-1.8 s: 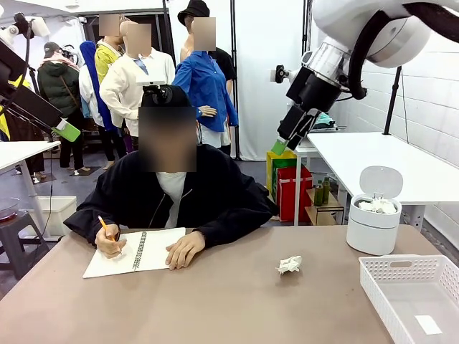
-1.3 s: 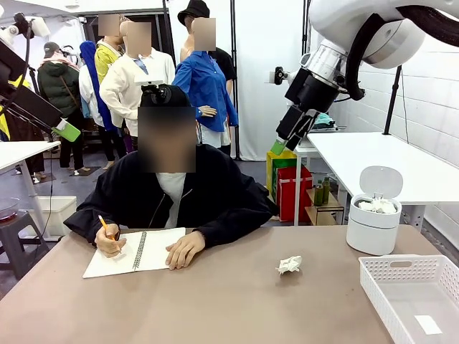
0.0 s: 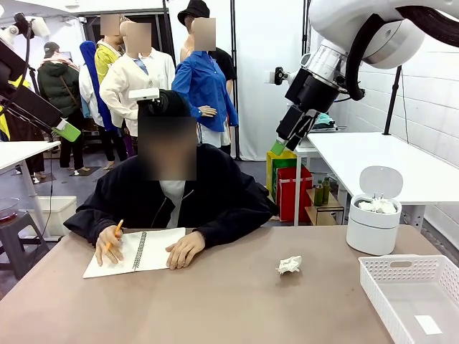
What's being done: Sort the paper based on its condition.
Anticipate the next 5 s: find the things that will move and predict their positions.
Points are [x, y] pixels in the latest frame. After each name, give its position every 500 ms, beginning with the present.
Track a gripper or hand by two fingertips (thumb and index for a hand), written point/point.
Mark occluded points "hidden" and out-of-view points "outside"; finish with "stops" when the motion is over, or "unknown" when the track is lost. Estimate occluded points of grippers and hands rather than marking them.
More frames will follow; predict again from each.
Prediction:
white spiral notebook: [139, 252] [132, 255] [132, 255] [132, 255] [131, 255] [128, 256] stops
orange pencil: [113, 238] [119, 257] [114, 240] [110, 229] [117, 219] [130, 227] [143, 235] [148, 236] [151, 236] stops
hand on the left: [119, 235]/[120, 246] [138, 249]/[125, 267] [126, 237]/[123, 253] [111, 227]/[121, 240] [116, 218]/[126, 226] [134, 228]/[143, 236] [151, 238]/[160, 245] [154, 240]/[161, 246] stops
hand on the right: [166, 249]/[169, 266] [166, 247]/[166, 262] [167, 245]/[167, 261] [168, 243]/[170, 262] [171, 242]/[173, 263] [172, 240]/[173, 256] [174, 239]/[173, 250] [173, 239]/[169, 251] stops
robot's right gripper: [290, 151]/[276, 154] [290, 151]/[276, 154] [290, 151]/[276, 154] [290, 151]/[276, 154] [293, 207]/[274, 208] [302, 224]/[282, 236] [305, 250]/[285, 262] [304, 249]/[285, 262] [292, 252]/[285, 271] [298, 254]/[296, 273] [296, 263]/[295, 280]

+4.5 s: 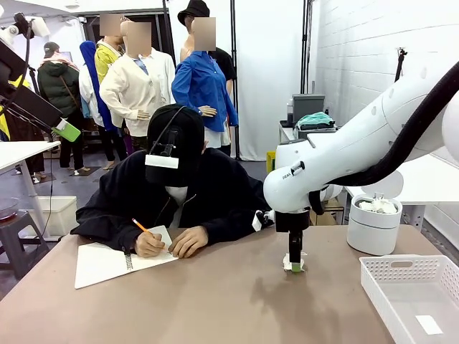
crumpled white paper: [294, 262] [291, 263] [291, 263] [288, 264] [284, 262] [307, 228] [333, 198] [359, 170] [372, 174] [371, 179] [370, 185]
robot's right gripper: [298, 254]/[296, 273] [296, 263]/[295, 280] [296, 263]/[295, 280] [295, 267]/[294, 277] [295, 269]/[294, 274] [314, 236]/[313, 240] [351, 196]/[349, 198] [374, 174]/[370, 176] [384, 186]/[378, 189] [384, 187]/[378, 190] [383, 195]/[378, 198]

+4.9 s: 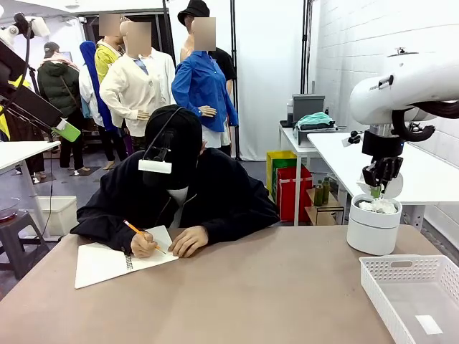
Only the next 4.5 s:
white spiral notebook: [125, 256] [125, 256] [125, 256] [125, 256] [125, 256] [125, 256] [125, 256] [131, 255] [138, 255] [142, 254]
orange pencil: [145, 237] [147, 237] [149, 237] [151, 236] [151, 236] [151, 236] [141, 234] [116, 245] hidden hidden
hand on the left: [150, 240]/[157, 244] [152, 239]/[159, 244] [154, 238]/[161, 244] [156, 238]/[162, 244] [156, 238]/[162, 244] [156, 239]/[162, 244] [146, 235]/[154, 241] [115, 254]/[109, 261] [126, 254]/[118, 267] [138, 250]/[133, 267]
hand on the right: [174, 239]/[169, 251] [173, 241]/[173, 249] [173, 243]/[176, 248] [173, 244]/[178, 247] [172, 246]/[178, 247] [171, 247]/[178, 247] [170, 248]/[178, 247] [175, 226]/[168, 243] [159, 243]/[156, 260] [146, 260]/[148, 274]
robot's right gripper: [382, 194]/[376, 197] [387, 192]/[380, 195] [388, 191]/[381, 194] [392, 188]/[379, 194] [399, 183]/[376, 193] [392, 178]/[373, 186] [382, 175]/[373, 186] stops

